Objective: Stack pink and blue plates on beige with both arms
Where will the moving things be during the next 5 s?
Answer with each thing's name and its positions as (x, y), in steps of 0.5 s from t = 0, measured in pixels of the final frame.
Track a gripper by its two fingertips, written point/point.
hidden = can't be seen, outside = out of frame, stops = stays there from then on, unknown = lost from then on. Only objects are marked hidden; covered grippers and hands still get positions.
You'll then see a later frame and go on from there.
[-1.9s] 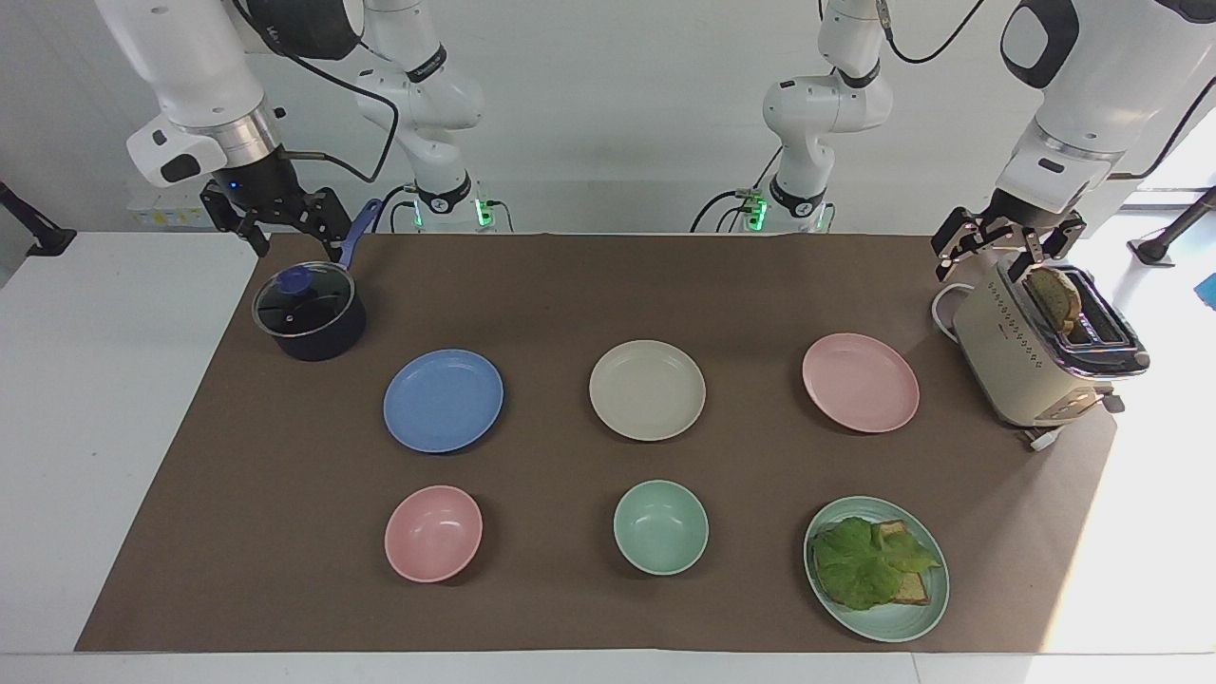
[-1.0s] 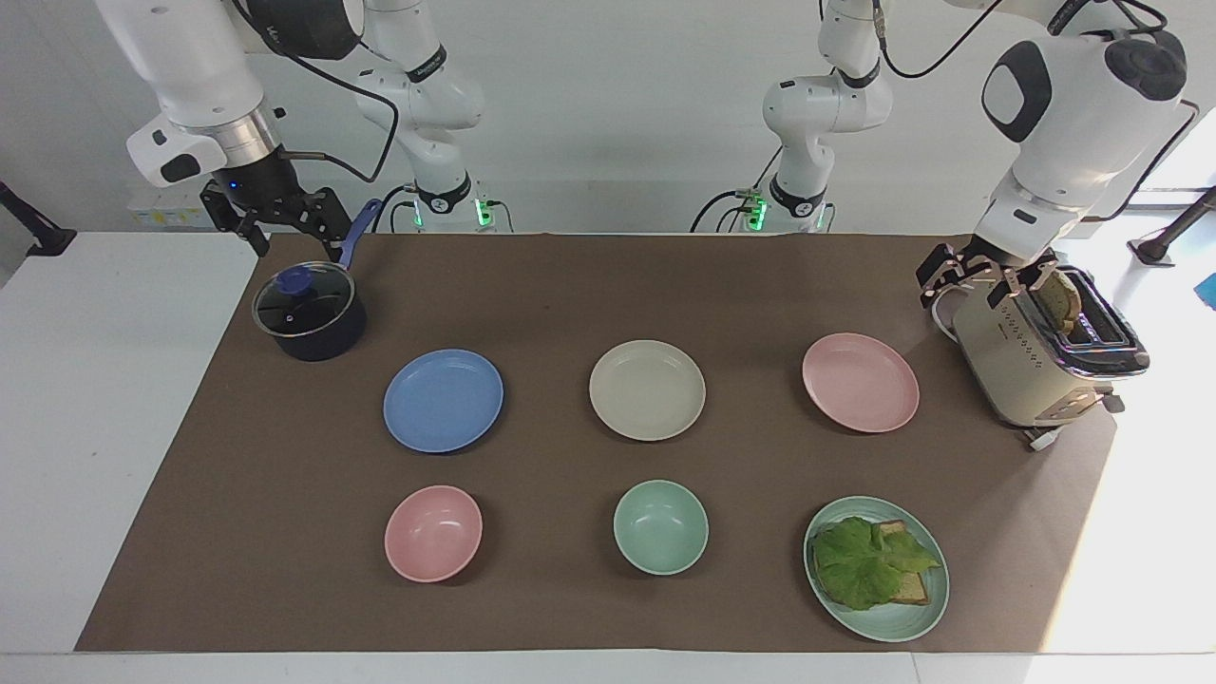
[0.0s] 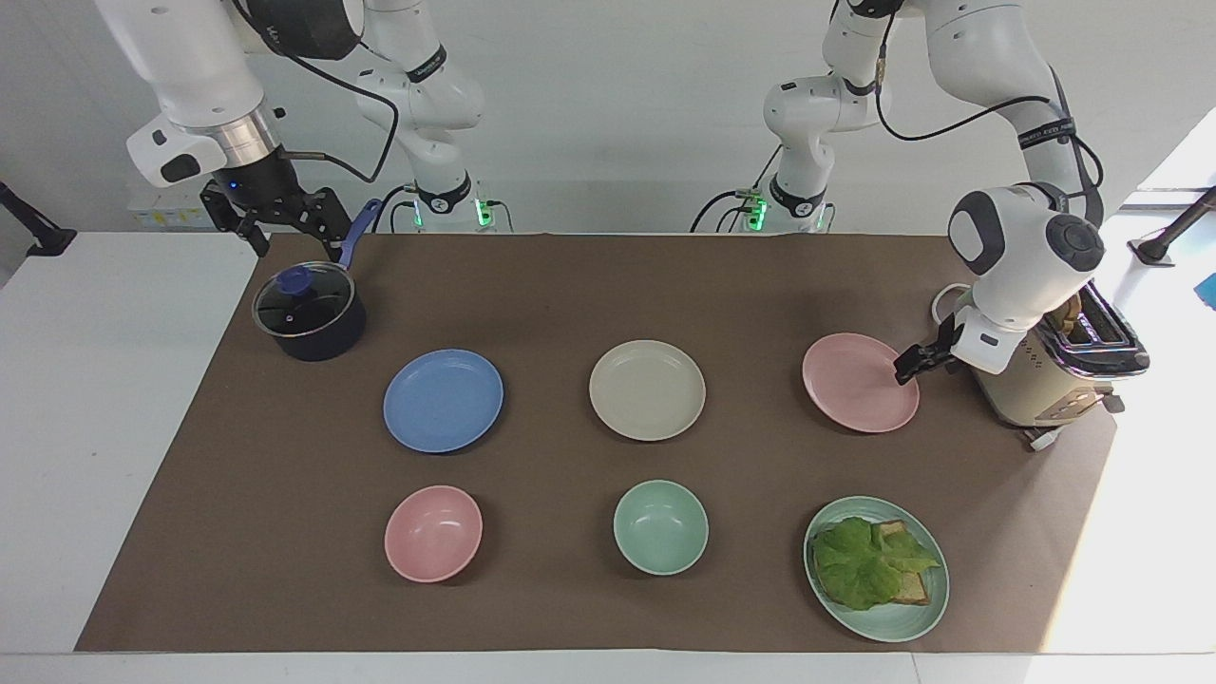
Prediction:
pink plate: (861, 382) (861, 382) (861, 382) (861, 382) (861, 382) (859, 379) (857, 362) (789, 348) (671, 364) (654, 392) (648, 390)
robot's left gripper: (903, 379)/(949, 368) (888, 379)/(924, 360) (889, 370)/(921, 352) (896, 361)/(906, 355) (894, 359)/(904, 353) (899, 354)/(900, 354) (894, 340)/(895, 340) (838, 317)/(839, 316) (715, 338)/(717, 338) (700, 370)/(705, 367) (715, 373)/(753, 358)

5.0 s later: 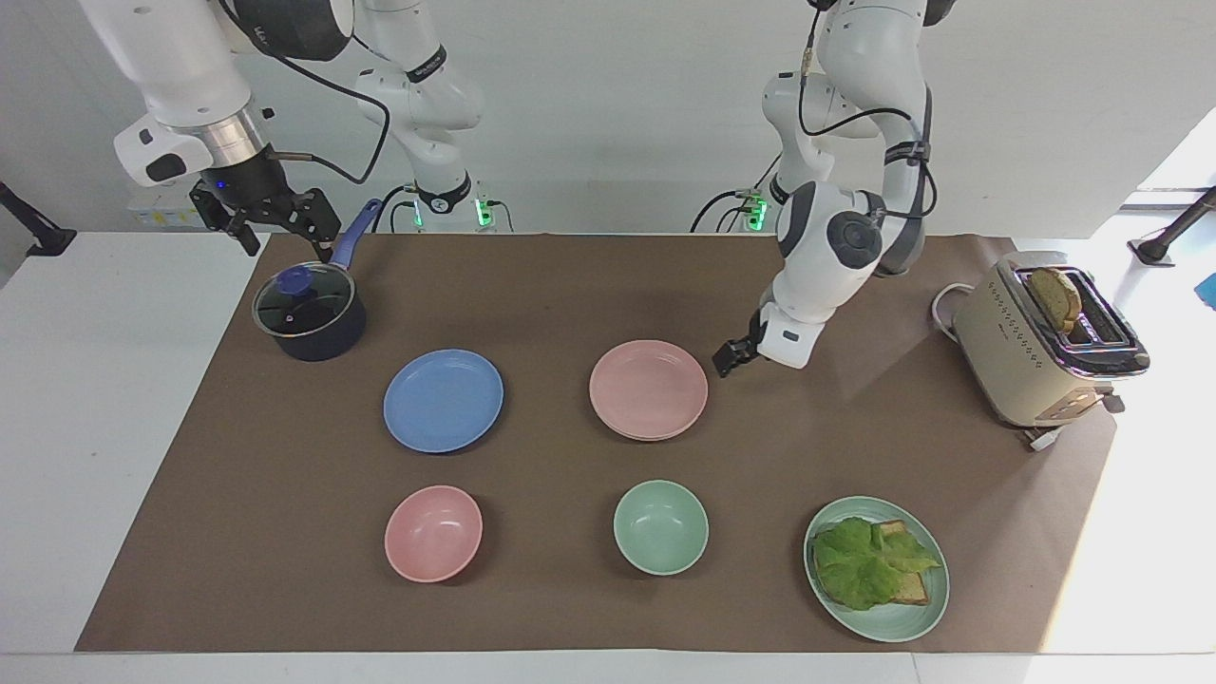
blue plate: (443, 401) (443, 401) (443, 401) (443, 401) (443, 401) (443, 401) (444, 404) (453, 407) (485, 385) (563, 369) (634, 373)
robot's left gripper: (721, 374)/(761, 358) (868, 362)/(922, 355) (916, 315)/(980, 312) stops
robot's right gripper: (257, 251)/(325, 258) (257, 251)/(325, 258) (256, 263)/(323, 269) (281, 329)/(343, 335) (307, 375)/(361, 378) (353, 403)/(401, 403) (378, 410)/(401, 409) (389, 409)/(391, 409) (415, 382)/(417, 382) (495, 371)/(498, 371) (572, 380)/(574, 379)

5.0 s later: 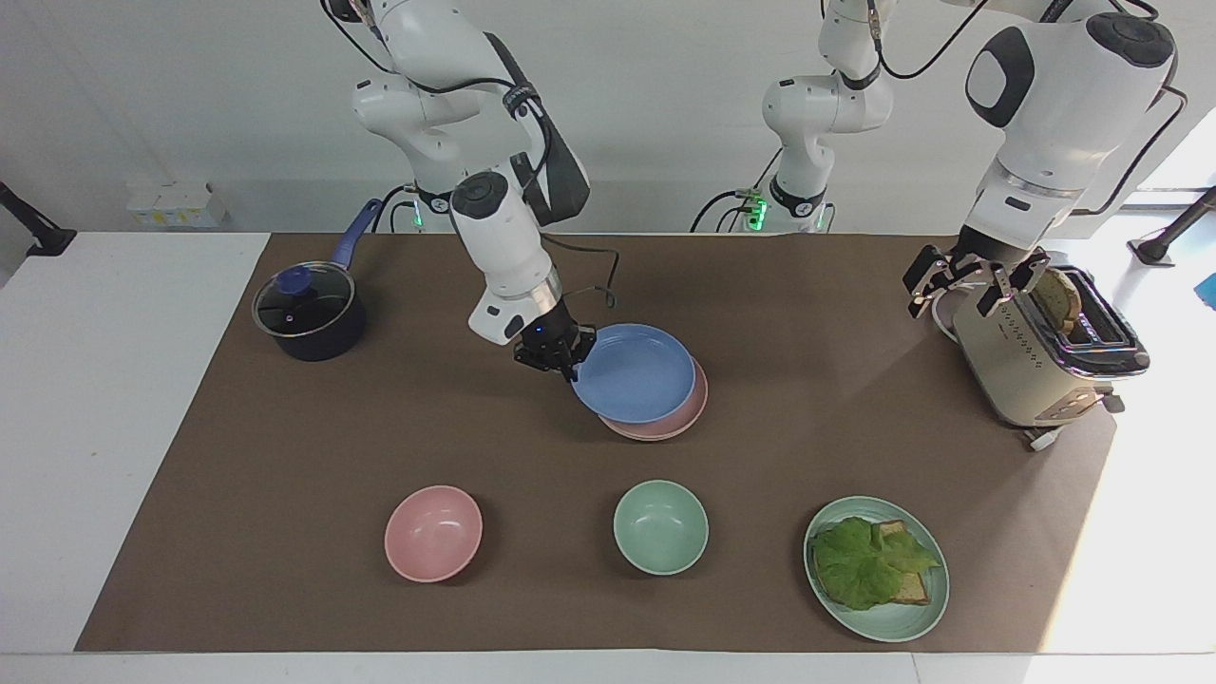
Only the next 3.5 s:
robot's right gripper: (570, 379)/(572, 378) (587, 388)/(589, 388) (575, 391)/(605, 384) (501, 374)/(557, 368) (334, 321)/(392, 329) (277, 253)/(341, 267) (274, 247)/(341, 258) (279, 247)/(347, 257)

